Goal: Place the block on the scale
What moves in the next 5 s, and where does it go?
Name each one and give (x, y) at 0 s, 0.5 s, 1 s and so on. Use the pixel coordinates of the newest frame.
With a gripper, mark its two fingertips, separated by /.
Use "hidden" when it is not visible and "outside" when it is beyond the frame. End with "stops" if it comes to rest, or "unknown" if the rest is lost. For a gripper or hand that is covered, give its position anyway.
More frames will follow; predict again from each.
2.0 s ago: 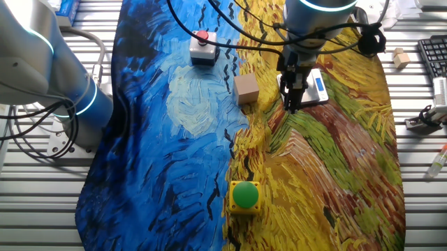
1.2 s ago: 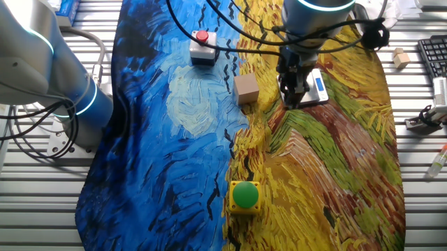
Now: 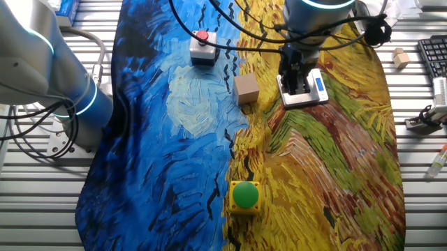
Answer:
gripper: (286, 91)/(286, 91) (288, 88)/(288, 88) (287, 88)/(287, 88) (288, 88)/(288, 88) (288, 88)/(288, 88) (287, 88)/(287, 88) (288, 88)/(288, 88) (288, 88)/(288, 88) (286, 88)/(286, 88) (279, 88)/(279, 88) (272, 89)/(273, 94)

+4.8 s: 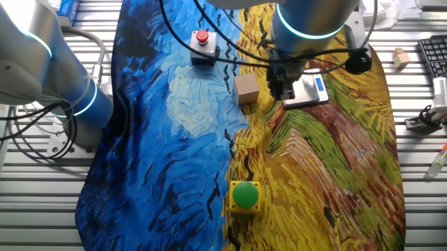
gripper: (273, 89)/(274, 91) (270, 84)/(272, 97) (272, 79)/(273, 101) (272, 87)/(273, 95) (272, 91)/(272, 91) (272, 91)/(272, 91) (272, 91)/(272, 91) (268, 84)/(268, 84) (259, 78)/(259, 79) (256, 67)/(260, 84) (255, 59)/(261, 90)

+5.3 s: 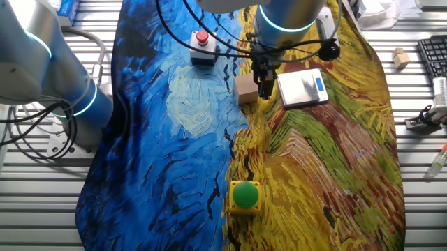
wooden block: (246, 89) (246, 89) (246, 89) (246, 89) (246, 89) (246, 89) (246, 89) (247, 88) (250, 86) (255, 83) (268, 80)
gripper: (254, 60)/(261, 94) (254, 61)/(260, 95) (253, 65)/(259, 98) (252, 67)/(257, 98) (252, 71)/(256, 97) (252, 72)/(255, 96) (253, 75)/(255, 94) (254, 73)/(256, 92) (256, 70)/(258, 89) (263, 68)/(265, 88) (277, 65)/(280, 85)

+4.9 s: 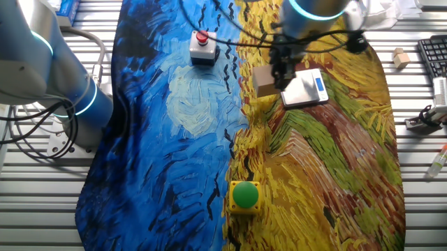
wooden block: (265, 81) (280, 78) (281, 78) (281, 79) (282, 79) (282, 79) (283, 79) (283, 79) (293, 76) (305, 73) (307, 74)
gripper: (278, 65)/(281, 85) (291, 62)/(294, 82) (289, 63)/(293, 83) (289, 63)/(293, 83) (289, 64)/(293, 83) (289, 64)/(293, 83) (289, 64)/(293, 83) (289, 64)/(294, 83) (304, 59)/(309, 79) (316, 57)/(321, 76) (314, 60)/(319, 80)

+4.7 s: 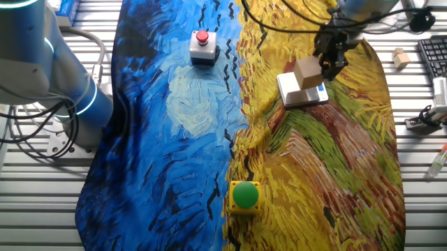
wooden block: (308, 73) (306, 76) (304, 78) (302, 79) stops
gripper: (316, 58)/(320, 77) (314, 61)/(319, 80) (309, 65)/(314, 83) (308, 65)/(313, 84) (307, 66)/(312, 84) (307, 66)/(313, 84) (306, 67)/(313, 85) (306, 66)/(314, 86) (306, 63)/(316, 88) (310, 57)/(320, 82) (313, 45)/(322, 71)

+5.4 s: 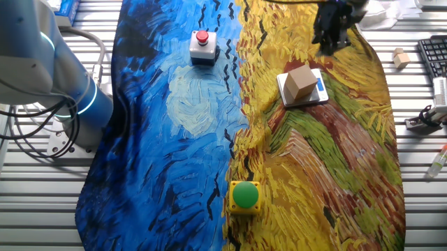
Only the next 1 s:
gripper: (314, 40)/(320, 58) (311, 33)/(311, 33) (297, 21)/(297, 21)

